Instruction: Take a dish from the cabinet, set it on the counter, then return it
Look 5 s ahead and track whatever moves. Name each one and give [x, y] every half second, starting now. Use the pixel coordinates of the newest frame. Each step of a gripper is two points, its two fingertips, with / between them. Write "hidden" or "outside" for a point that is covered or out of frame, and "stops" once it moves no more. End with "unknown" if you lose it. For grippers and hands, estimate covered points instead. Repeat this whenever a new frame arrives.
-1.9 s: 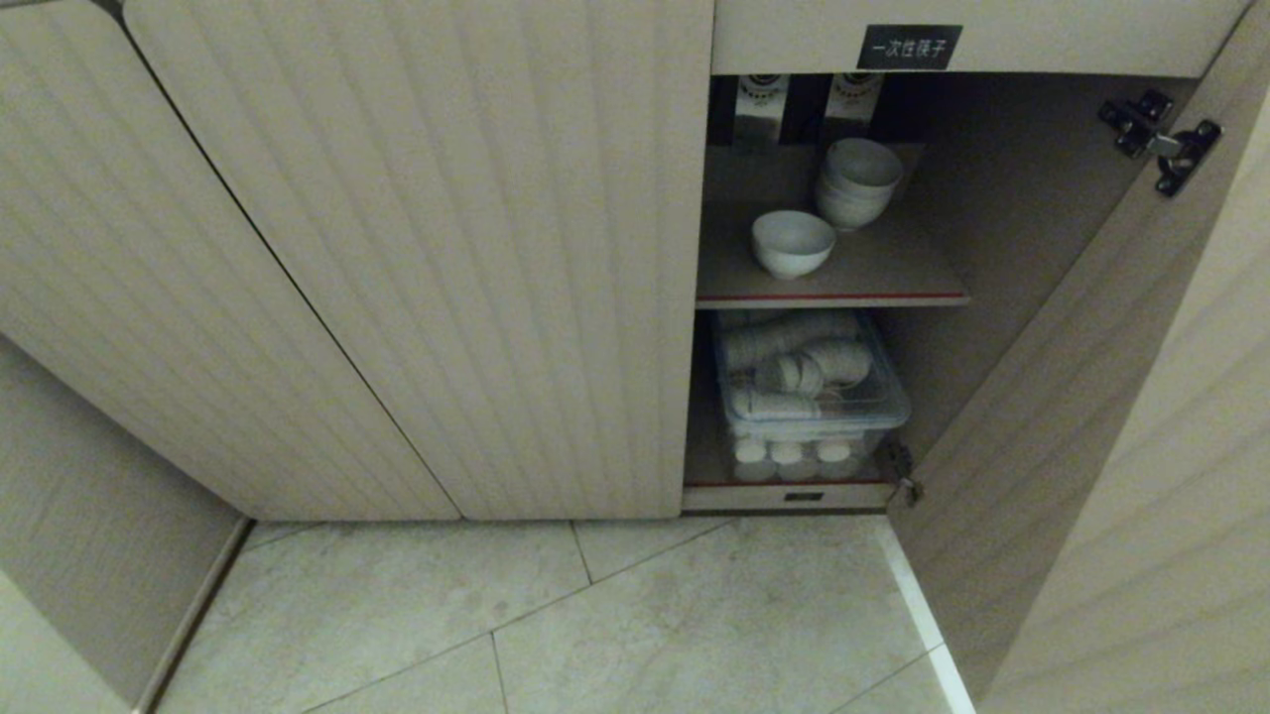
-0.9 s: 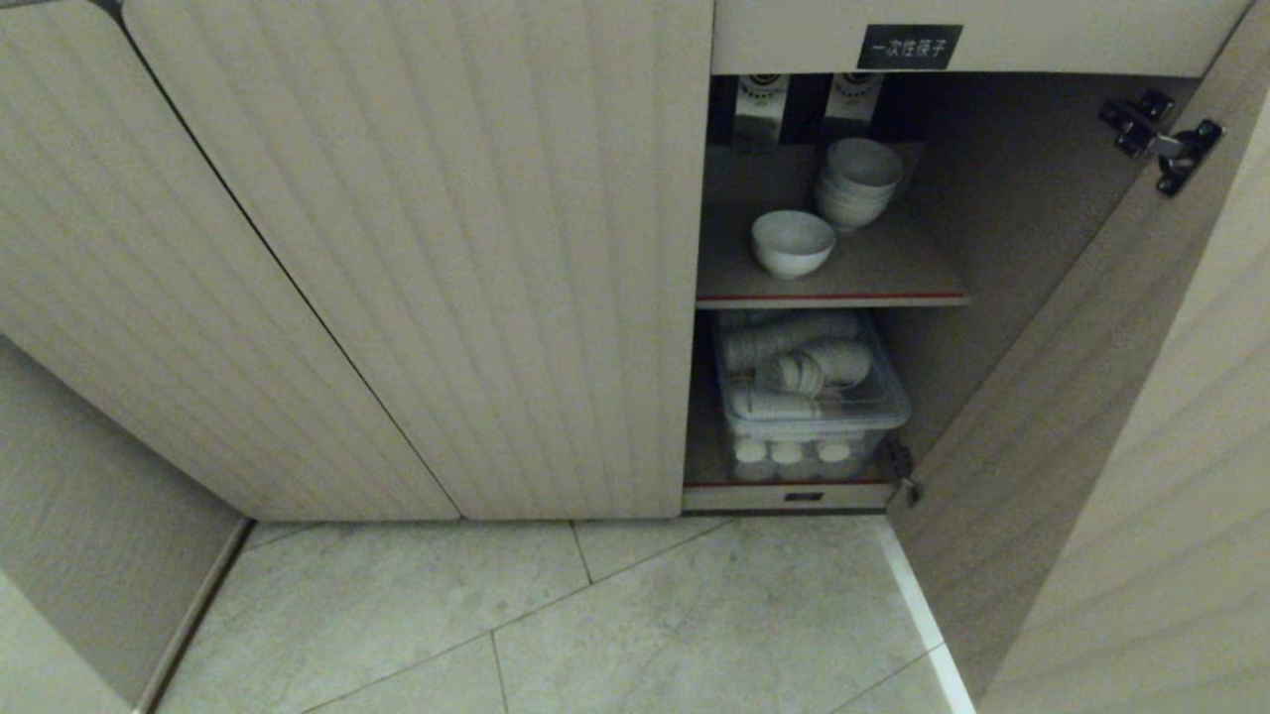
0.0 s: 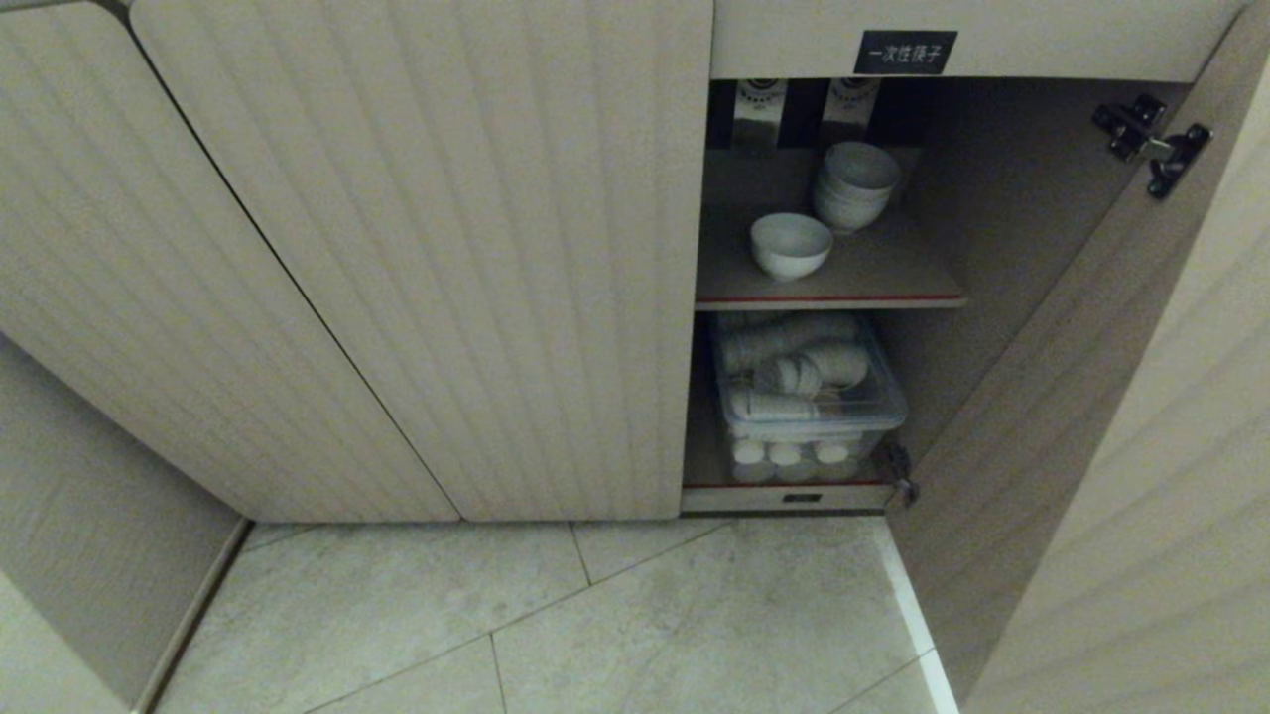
ribbed beige cabinet door: [1125, 486] [1121, 488] [1121, 488] [1121, 488] [1119, 488] [1115, 490] [1114, 492] [1112, 492] [1102, 489] [1087, 464] [1053, 378]
robot's right gripper: outside outside outside outside outside outside outside outside outside outside [1230, 197]/[1232, 202]

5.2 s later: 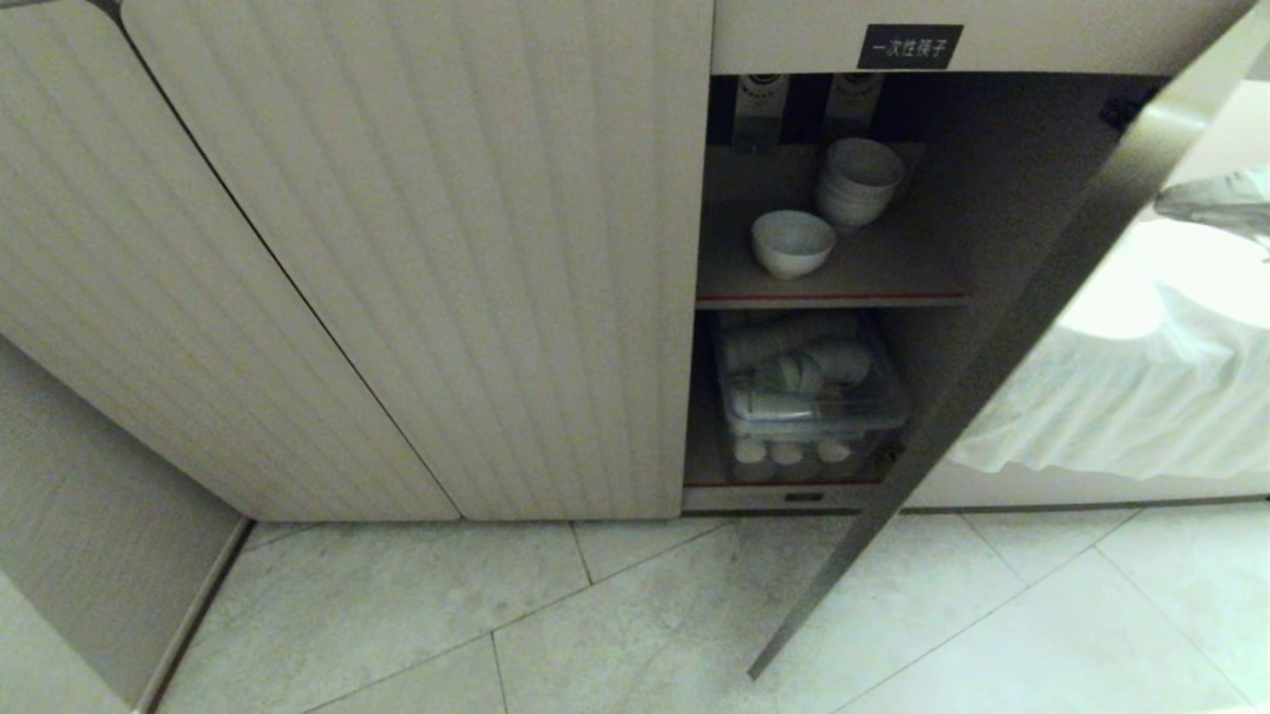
ribbed beige cabinet door: [1034, 325] [954, 266] [931, 248] [913, 233] [902, 222] stops
robot's right gripper: [1156, 188]/[1158, 192] [1020, 195]/[1023, 198] [953, 196]/[956, 199] [902, 209]/[904, 211] [870, 209]/[872, 211] [852, 225]/[854, 227] [866, 246]/[869, 247] [946, 307]/[949, 308] [1121, 431]/[1125, 432] [1224, 592]/[1228, 592] [1238, 708]/[1243, 707]

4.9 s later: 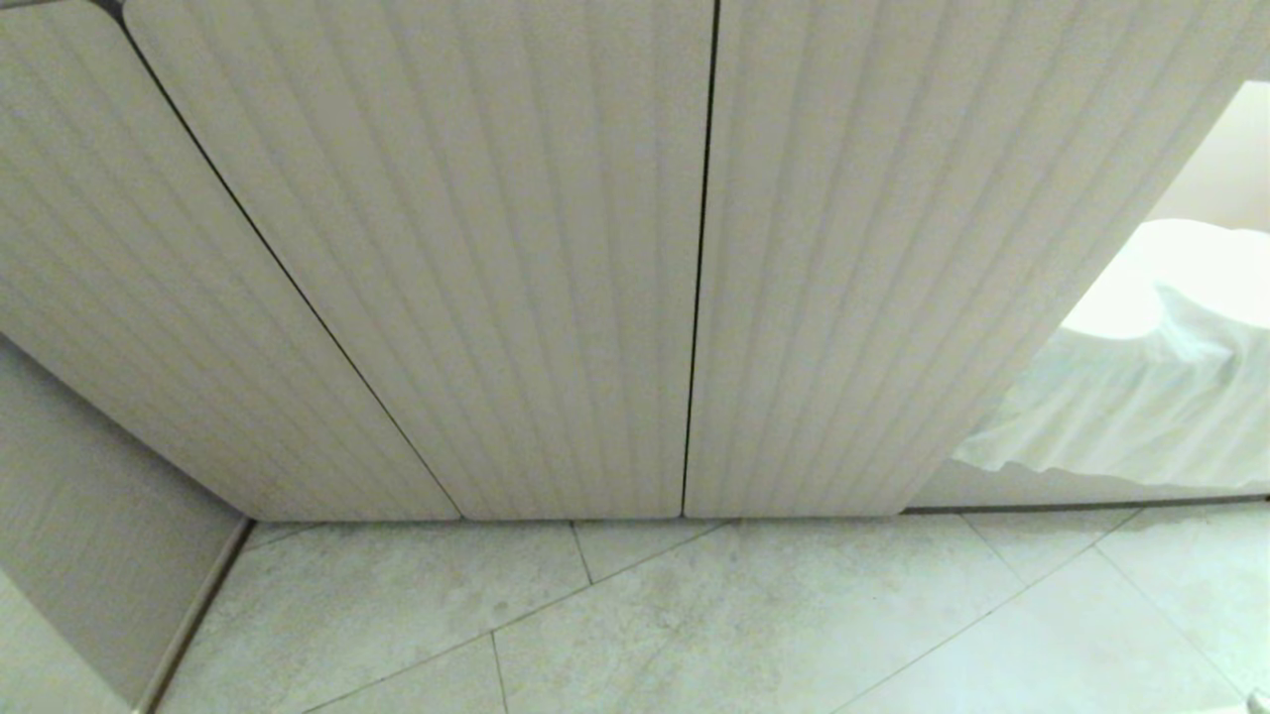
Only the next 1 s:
robot's right gripper: [1236, 690]/[1241, 689] outside outside

